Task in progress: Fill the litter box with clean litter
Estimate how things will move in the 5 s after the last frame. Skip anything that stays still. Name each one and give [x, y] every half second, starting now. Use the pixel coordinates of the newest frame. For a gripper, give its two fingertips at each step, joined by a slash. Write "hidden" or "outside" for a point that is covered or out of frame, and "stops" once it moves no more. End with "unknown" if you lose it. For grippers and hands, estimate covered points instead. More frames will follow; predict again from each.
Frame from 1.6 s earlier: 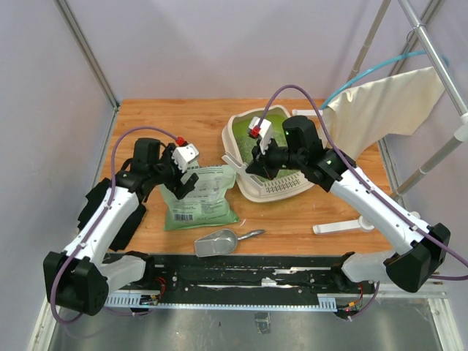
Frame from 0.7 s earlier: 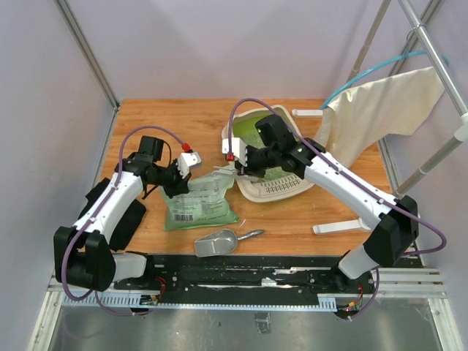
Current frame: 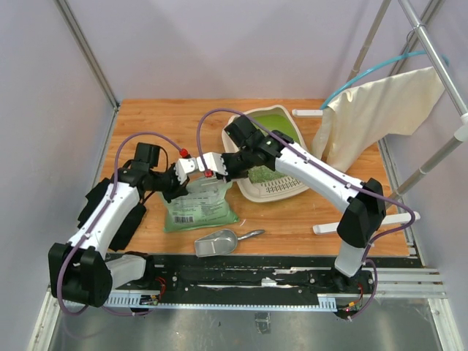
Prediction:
white bag clip: [219, 180] [225, 167] [232, 154] [233, 162] [233, 174] [233, 180] [233, 178] hidden hidden hidden hidden
robot's right gripper: [223, 179]/[223, 177] [223, 176]/[223, 174] [232, 157]/[232, 155] [233, 155]/[234, 153] [235, 163]/[235, 162] [235, 177]/[234, 176] [232, 175]/[232, 174] [224, 171]/[224, 169] [217, 169]/[217, 167] [219, 171]/[218, 169] [215, 172]/[214, 171]

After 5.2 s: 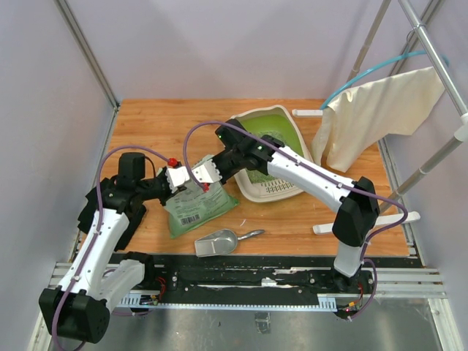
green litter bag: [199, 198] [198, 199] [197, 198] [195, 196] [193, 192] [192, 192] [192, 192] [193, 193] [190, 190] [188, 187] [187, 191]
robot's left gripper: [187, 188]/[187, 188] [186, 187]/[186, 187] [188, 186]/[188, 186] [188, 186]/[188, 186] [169, 157]/[187, 175] [146, 171]/[169, 160] [149, 191]/[166, 173] [158, 181]/[165, 172] [160, 170]/[160, 170] [157, 165]/[157, 165] [150, 167]/[156, 167]
robot's right gripper: [214, 170]/[213, 169] [208, 172]/[207, 171] [208, 171]/[207, 168] [211, 174]/[208, 165] [219, 155]/[226, 135] [218, 166]/[230, 154] [212, 171]/[224, 159] [204, 159]/[217, 150] [210, 166]/[215, 152] [214, 176]/[213, 163] [216, 169]/[216, 168]

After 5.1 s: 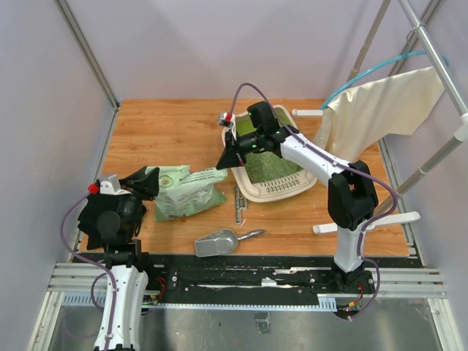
green litter bag: [187, 192] [185, 185] [182, 178] [182, 178] [183, 178] [185, 177] [186, 182] [186, 185] [185, 187] [186, 188] [189, 188]
robot's left gripper: [148, 167]/[157, 167] [151, 155]/[156, 156] [136, 163]/[157, 155] [133, 159]/[148, 144] [158, 157]/[160, 154] [163, 153]/[163, 153] [168, 162]/[168, 162] [168, 163]/[168, 164] [168, 165]/[168, 165] [167, 165]/[167, 165] [163, 165]/[169, 170]
robot's right gripper: [217, 168]/[217, 167] [216, 169]/[219, 156] [212, 160]/[221, 147] [215, 159]/[224, 145] [220, 157]/[228, 142] [218, 149]/[225, 134] [205, 168]/[206, 152] [204, 168]/[208, 153] [197, 178]/[197, 163] [199, 186]/[199, 181] [208, 175]/[208, 175]

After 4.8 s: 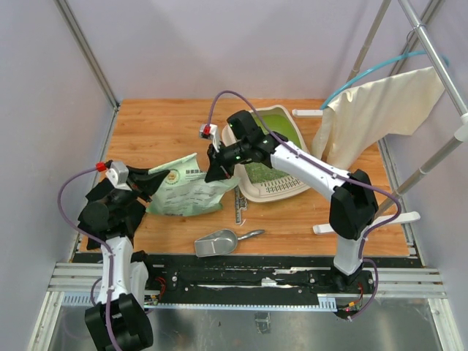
green litter bag: [188, 188] [191, 187] [191, 187] [191, 187] [193, 190] [195, 194] [195, 197] [195, 197] [191, 197] stops
robot's left gripper: [167, 167]/[168, 169] [153, 154]/[168, 167] [146, 130]/[161, 150] [166, 147]/[177, 166] [178, 165]/[179, 165] [176, 174]/[176, 174] [175, 178]/[175, 178] [176, 177]/[176, 177] [174, 181]/[174, 181] [172, 188]/[172, 188] [170, 198]/[171, 199]
robot's right gripper: [206, 180]/[206, 180] [206, 172]/[207, 172] [205, 175]/[205, 175] [205, 177]/[205, 176] [206, 176]/[206, 176] [203, 186]/[205, 172] [203, 185]/[207, 170] [183, 195]/[187, 170] [182, 179]/[183, 176] [211, 171]/[213, 169] [224, 172]/[224, 171]

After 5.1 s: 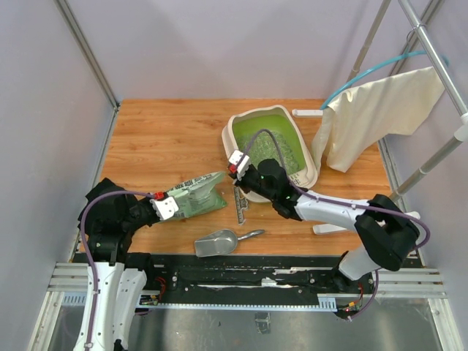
green litter bag: [191, 196] [190, 197] [190, 200] [192, 204] [194, 205] [194, 205] [194, 205] [192, 207] [190, 209] stops
robot's left gripper: [168, 199]/[168, 199] [170, 204]/[170, 204] [170, 207]/[170, 207] [161, 198]/[171, 216] [174, 166]/[192, 190] [193, 168]/[204, 186] [197, 181]/[203, 197] [186, 197]/[187, 197] [183, 198]/[183, 198] [181, 201]/[181, 201] [180, 201]/[180, 201]
robot's right gripper: [229, 173]/[230, 171] [209, 150]/[216, 135] [206, 196]/[209, 187] [213, 193]/[213, 193] [219, 195]/[219, 194] [218, 193]/[218, 193] [218, 194]/[218, 193] [217, 194]/[218, 193] [202, 200]/[205, 183] [202, 195]/[202, 195] [213, 200]/[218, 184]

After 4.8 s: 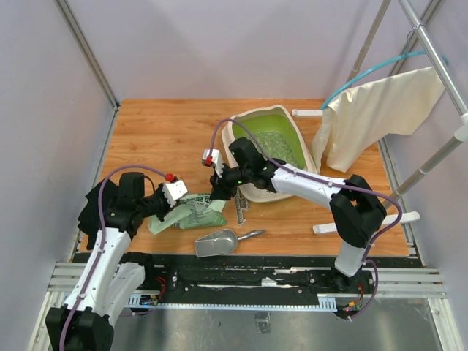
green litter bag: [189, 212] [189, 210] [188, 209] [188, 208] [187, 205] [185, 202] [184, 198] [184, 195] stops
white bag clip: [240, 205] [240, 205] [240, 205] [240, 205] [240, 205] [240, 206] [239, 205] [230, 200] [228, 201] [225, 199] hidden
robot's left gripper: [179, 202]/[179, 202] [180, 199]/[180, 199] [178, 198]/[178, 198] [178, 198]/[178, 198] [171, 186]/[176, 192] [166, 175]/[178, 185] [162, 164]/[177, 176] [159, 157]/[176, 170] [156, 151]/[177, 164] [148, 148]/[172, 161] [147, 150]/[171, 162]
robot's right gripper: [211, 197]/[213, 191] [201, 199]/[206, 181] [220, 195]/[220, 195] [228, 194]/[228, 193] [236, 201]/[244, 193] [234, 213]/[248, 210] [236, 207]/[249, 206] [231, 195]/[231, 195] [223, 198]/[235, 195] [225, 196]/[237, 191] [231, 190]/[232, 190]

